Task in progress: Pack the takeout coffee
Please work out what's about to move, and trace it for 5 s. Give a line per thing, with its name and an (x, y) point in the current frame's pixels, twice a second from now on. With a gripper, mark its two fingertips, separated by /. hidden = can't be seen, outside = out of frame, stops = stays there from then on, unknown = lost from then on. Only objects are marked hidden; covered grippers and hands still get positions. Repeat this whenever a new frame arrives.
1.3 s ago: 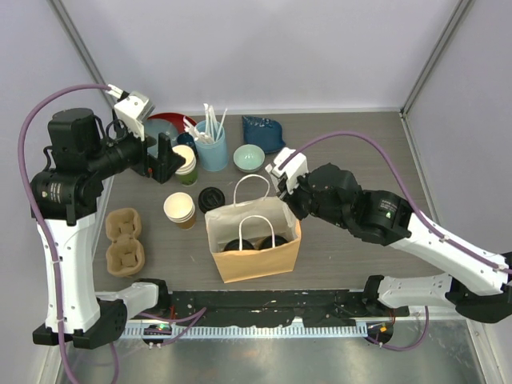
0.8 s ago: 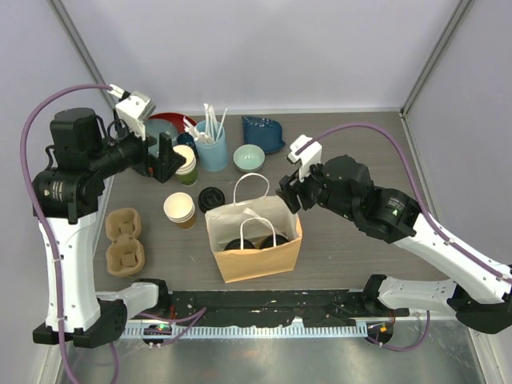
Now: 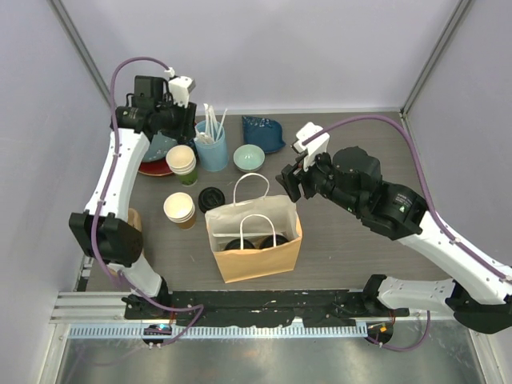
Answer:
white wrapped straw: (210, 131) (210, 131) (210, 131) (210, 131) (212, 129) (214, 122) (210, 109) (209, 143) (199, 163) (188, 167) (199, 161)
robot's left gripper: (184, 130)/(195, 134) (188, 110)/(197, 113) (223, 108)/(231, 112) (220, 112)/(230, 116) (226, 112)/(227, 112) (222, 95)/(222, 95) (211, 71)/(211, 71) (193, 110)/(194, 110) (206, 123)/(206, 123) (206, 122)/(206, 123) (198, 116)/(206, 124)
robot's right gripper: (278, 176)/(296, 159) (282, 168)/(300, 152) (283, 168)/(302, 153) (284, 167)/(303, 152) (284, 168)/(302, 153) (285, 169)/(303, 154) (282, 169)/(300, 153) (234, 135)/(247, 109) (190, 155)/(197, 129) (188, 152)/(192, 134) (185, 143)/(185, 142)

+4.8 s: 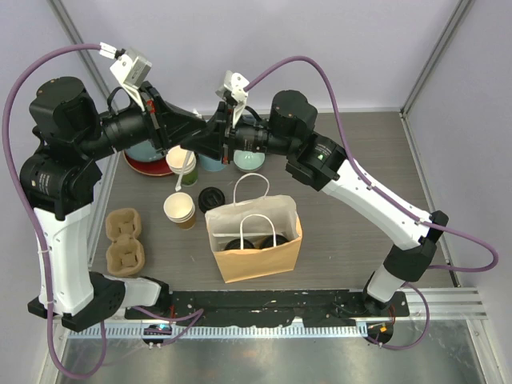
white wrapped straw: (186, 162) (227, 158) (263, 188) (275, 203) (267, 225) stops
stack of brown paper cups: (180, 210) (180, 210) (180, 210) (180, 210) (180, 210) (180, 210) (180, 210) (182, 204) (184, 201) stops
robot's left gripper: (205, 121)/(205, 121) (164, 111)/(196, 135) (170, 135)/(200, 153) (173, 151)/(202, 167) (172, 156)/(200, 171) (156, 174)/(186, 184) (150, 198)/(179, 204) (155, 193)/(183, 195) stops
robot's right gripper: (181, 144)/(181, 143) (219, 149)/(219, 149) (258, 182)/(259, 181) (263, 188)/(264, 186) (261, 200)/(272, 178) (296, 146)/(322, 132) (344, 167)/(366, 172) (348, 184)/(368, 189) (350, 187)/(371, 192) (346, 196)/(367, 198) (347, 184)/(371, 188)

